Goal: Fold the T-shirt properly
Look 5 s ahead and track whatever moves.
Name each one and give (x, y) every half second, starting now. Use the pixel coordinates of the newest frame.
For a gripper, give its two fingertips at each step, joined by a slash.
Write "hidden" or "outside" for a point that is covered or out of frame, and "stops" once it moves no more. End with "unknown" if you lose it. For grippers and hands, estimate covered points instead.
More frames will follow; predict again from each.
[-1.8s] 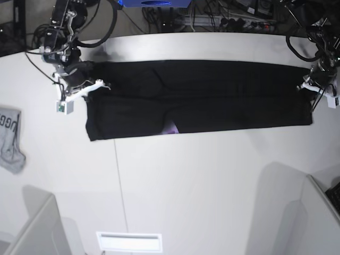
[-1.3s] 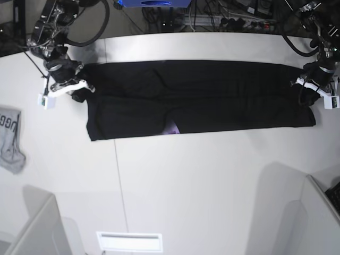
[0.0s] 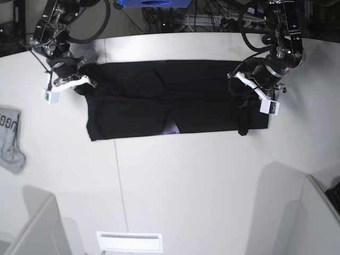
black T-shirt with sun print: (175, 98) (172, 98) (170, 98) (169, 98) (168, 98) (168, 98) (167, 98) (167, 98) (166, 98) (158, 100) (157, 101)
robot's left gripper: (237, 107)/(235, 106) (216, 107)/(214, 107) (195, 109)/(193, 108) (197, 111)/(195, 110) (200, 113)/(182, 109) (208, 118)/(198, 116) (282, 95)/(282, 95) (276, 89)/(275, 89) (268, 98)/(268, 98) (240, 104)/(240, 104) (214, 108)/(214, 108)
robot's right gripper: (83, 97)/(83, 97) (82, 98)/(82, 98) (82, 98)/(82, 98) (82, 98)/(82, 98) (82, 97)/(82, 97) (81, 99)/(81, 99) (96, 117)/(75, 110) (104, 111)/(86, 102) (111, 108)/(96, 102) (102, 108)/(101, 107) (103, 120)/(102, 120)

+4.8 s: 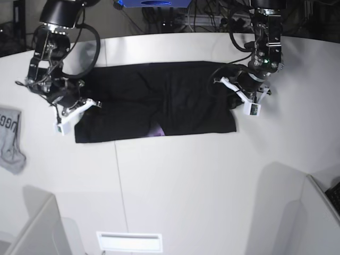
black T-shirt with sun print: (154, 100) (161, 101) (167, 101) (177, 102) (184, 102) (189, 99) (190, 98) (189, 97) (189, 97) (190, 97) (192, 97)
robot's left gripper: (225, 105)/(225, 105) (215, 107)/(214, 107) (215, 106)/(215, 106) (215, 106)/(215, 106) (215, 104)/(215, 104) (215, 101)/(215, 101) (240, 96)/(240, 96) (265, 89)/(265, 89) (279, 88)/(279, 88) (294, 87)/(294, 87) (292, 86)/(292, 86)
robot's right gripper: (95, 116)/(94, 116) (114, 125)/(113, 125) (136, 120)/(134, 120) (160, 119)/(158, 119) (181, 123)/(179, 123) (194, 118)/(192, 118) (201, 111)/(199, 111) (201, 110)/(198, 111) (224, 106)/(206, 109) (249, 85)/(233, 95) (247, 89)/(231, 101)

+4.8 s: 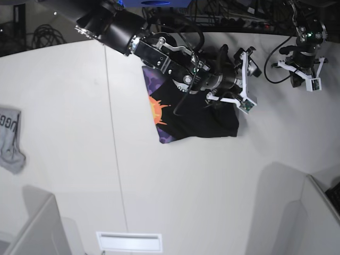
black T-shirt with sun print: (192, 97) (192, 97) (192, 98) (192, 98) (192, 97) (184, 90) (177, 82) (176, 82) (176, 86) (173, 90) (172, 89)
robot's left gripper: (293, 87)/(293, 87) (272, 86)/(272, 86) (265, 100)/(244, 96) (240, 101)/(218, 100) (223, 97)/(221, 97) (210, 96)/(207, 94) (198, 98)/(197, 95) (189, 109)/(189, 105) (177, 110)/(177, 107) (171, 112)/(171, 109) (170, 116)/(171, 111)
robot's right gripper: (260, 78)/(246, 91) (194, 124)/(194, 124) (158, 115)/(158, 115) (155, 110)/(155, 110) (115, 111)/(114, 111) (92, 101)/(91, 101) (83, 87)/(83, 87) (81, 77)/(81, 77) (86, 72)/(86, 72) stops

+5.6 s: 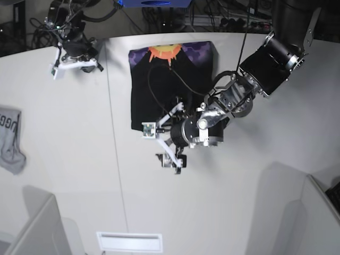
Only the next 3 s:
robot's left gripper: (159, 154)/(159, 126) (189, 156)/(189, 156) (214, 107)/(214, 107) (232, 50)/(232, 50) outside outside outside
robot's right gripper: (87, 74)/(86, 73) (89, 80)/(89, 80) (84, 77)/(83, 77) (55, 56)/(55, 56) (81, 1)/(81, 0) outside outside

